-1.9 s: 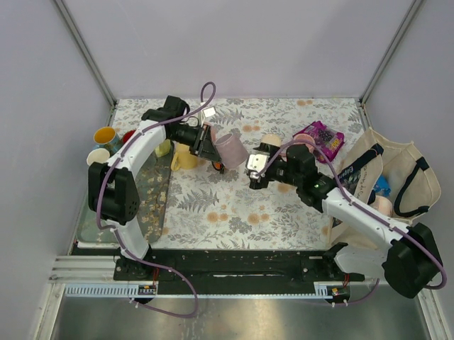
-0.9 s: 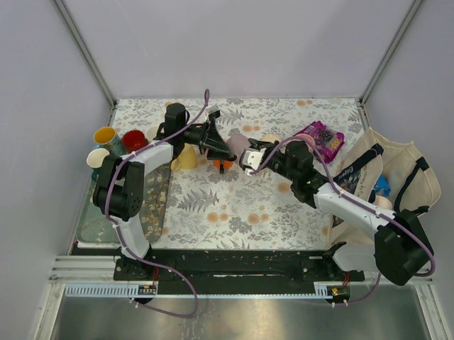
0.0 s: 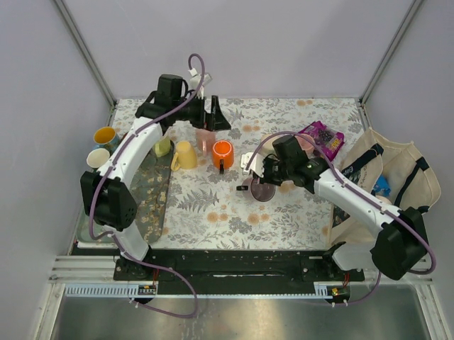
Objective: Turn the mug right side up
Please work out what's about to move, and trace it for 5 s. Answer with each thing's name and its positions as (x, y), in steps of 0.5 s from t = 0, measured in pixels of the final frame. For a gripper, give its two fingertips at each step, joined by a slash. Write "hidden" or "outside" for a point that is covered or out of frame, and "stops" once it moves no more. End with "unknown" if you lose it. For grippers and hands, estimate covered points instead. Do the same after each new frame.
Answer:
mauve mug with black handle: (260, 190) (256, 192) (252, 193) (250, 194) (250, 194) (250, 193) (250, 193) (250, 193) (250, 193) (231, 185) (172, 176)
robot's left gripper: (215, 122)/(229, 126) (155, 126)/(180, 128) (152, 135)/(175, 132) (161, 136)/(179, 132) (173, 137)/(191, 143) (204, 159)/(212, 179) (227, 176)/(228, 194) (234, 186)/(235, 199) (235, 194)/(235, 197) (219, 190)/(219, 193) (156, 179)/(159, 181)
robot's right gripper: (260, 176)/(260, 176) (256, 181)/(256, 181) (249, 183)/(249, 182) (249, 183)/(248, 182) (248, 184)/(247, 172) (271, 159)/(283, 142) (273, 161)/(289, 147) (272, 158)/(289, 145) (273, 158)/(289, 145) (271, 157)/(287, 145) (268, 152)/(283, 141)

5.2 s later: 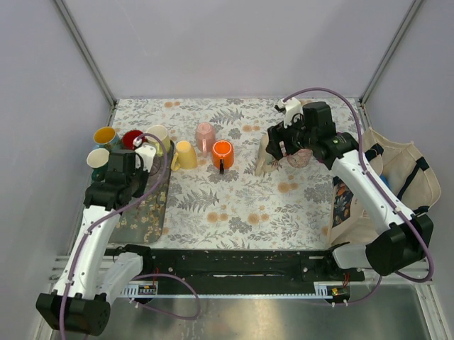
mauve mug with black handle: (150, 172) (146, 176) (142, 171) (136, 167) (130, 167) (128, 167) (127, 168) hidden hidden hidden hidden
orange mug with black handle: (223, 154) (223, 154) (223, 154) (223, 154) (223, 154) (223, 154) (223, 154) (223, 154) (223, 154) (224, 157) (227, 165)
robot's left gripper: (138, 184)/(142, 186) (138, 189)/(141, 190) (134, 181)/(137, 181) (127, 181)/(131, 181) (123, 181)/(126, 181) (116, 188)/(125, 189) (108, 166)/(128, 168) (146, 165)/(168, 173) (160, 174)/(180, 177) (163, 176)/(182, 180) (176, 177)/(194, 186)
robot's right gripper: (267, 149)/(283, 139) (265, 147)/(281, 137) (266, 147)/(283, 136) (266, 148)/(282, 137) (266, 148)/(282, 137) (265, 148)/(281, 138) (259, 153)/(272, 141) (231, 147)/(243, 138) (223, 152)/(236, 145) (226, 145)/(240, 140) (230, 161)/(245, 156)

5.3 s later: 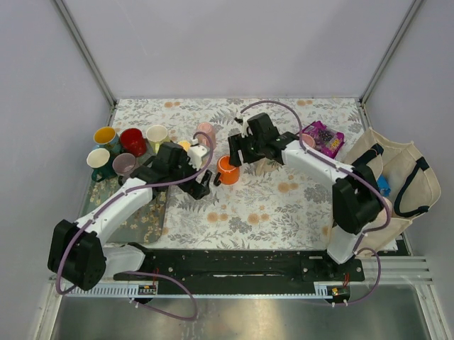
orange mug with black handle: (228, 170) (228, 170) (228, 170) (228, 170) (224, 164) (224, 156) (230, 150) (233, 148) (236, 159) (254, 184) (259, 192)
robot's left gripper: (193, 178)/(209, 191) (209, 167)/(220, 180) (216, 172)/(223, 179) (215, 177)/(220, 182) (216, 179)/(217, 181) (212, 157)/(213, 157) (223, 158)/(223, 157) (225, 157)/(225, 155) (219, 156)/(222, 148) (198, 152)/(208, 156) (186, 152)/(198, 160)
robot's right gripper: (230, 163)/(245, 158) (252, 157)/(267, 147) (261, 169)/(275, 157) (261, 170)/(276, 158) (263, 169)/(276, 157) (263, 165)/(274, 145) (244, 156)/(251, 136) (241, 148)/(242, 141) (247, 150)/(247, 150) (258, 172)/(258, 172) (261, 182)/(261, 182)

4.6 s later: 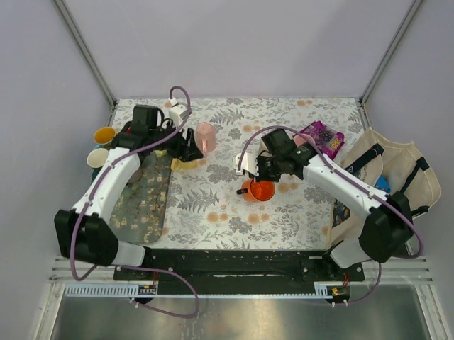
orange mug with black handle: (259, 191) (259, 192) (257, 195) (256, 195) (255, 195) (255, 195) (256, 195) (253, 193) (215, 167) (165, 157) (154, 174)
robot's left gripper: (192, 148)/(203, 155) (184, 154)/(197, 162) (182, 152)/(195, 161) (187, 153)/(199, 165) (202, 160)/(208, 177) (231, 172)/(228, 188) (245, 186)/(241, 198) (242, 193)/(241, 196) (198, 167)/(199, 170) (154, 169)/(158, 170) (148, 187)/(151, 188)
robot's right gripper: (259, 177)/(259, 177) (260, 180)/(260, 180) (258, 184)/(258, 183) (257, 185)/(257, 181) (259, 174)/(262, 161) (275, 175)/(291, 161) (286, 165)/(305, 156) (289, 151)/(308, 144) (287, 144)/(306, 137) (283, 143)/(301, 137) (282, 140)/(299, 134)

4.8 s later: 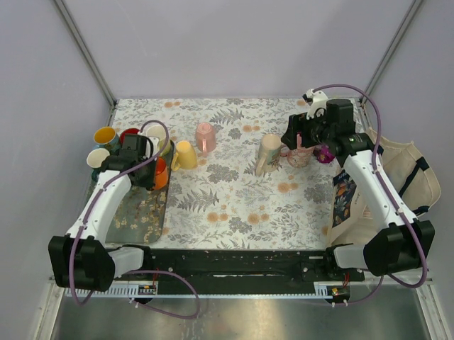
pink patterned mug: (300, 151) (300, 151) (300, 151) (300, 151) (300, 152) (301, 153) (299, 158) (290, 170) (282, 182) (274, 191) (270, 189)
robot's left gripper: (148, 184)/(151, 184) (147, 186)/(150, 186) (147, 180)/(158, 180) (134, 155)/(155, 155) (145, 143)/(165, 146) (149, 144)/(169, 148) (163, 144)/(184, 150) (176, 145)/(196, 152) (183, 148)/(200, 156) (184, 151)/(200, 160) (185, 154)/(201, 162)
robot's right gripper: (282, 139)/(300, 134) (280, 141)/(298, 135) (280, 143)/(296, 137) (286, 143)/(305, 137) (293, 136)/(313, 133) (291, 141)/(309, 138) (299, 156)/(307, 153) (294, 173)/(298, 170) (268, 187)/(271, 182) (267, 184)/(275, 169) (287, 195)/(288, 172)

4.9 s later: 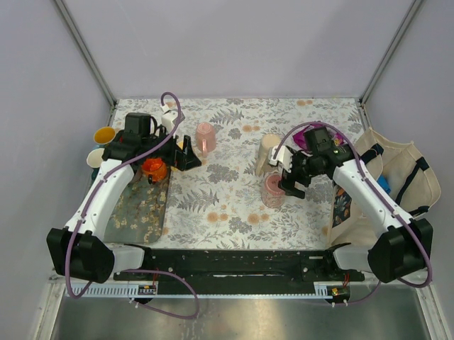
pink patterned mug: (274, 191) (257, 185) (251, 182) (248, 179) (247, 178) (244, 178) (243, 178) (243, 179) (244, 178) (239, 169) (233, 158)
robot's left gripper: (185, 154)/(201, 162) (183, 154)/(199, 165) (183, 158)/(199, 168) (183, 159)/(198, 169) (182, 167)/(198, 175) (176, 170)/(195, 176) (189, 173)/(206, 179) (223, 174)/(241, 183) (229, 183)/(250, 192) (200, 168)/(221, 174) (221, 163)/(242, 168)
robot's right gripper: (286, 194)/(289, 170) (267, 190)/(271, 172) (244, 175)/(258, 162) (253, 187)/(257, 167) (270, 194)/(272, 178) (254, 190)/(261, 175) (251, 181)/(264, 165) (283, 140)/(305, 130) (292, 140)/(315, 134) (299, 140)/(322, 135) (297, 139)/(320, 135)

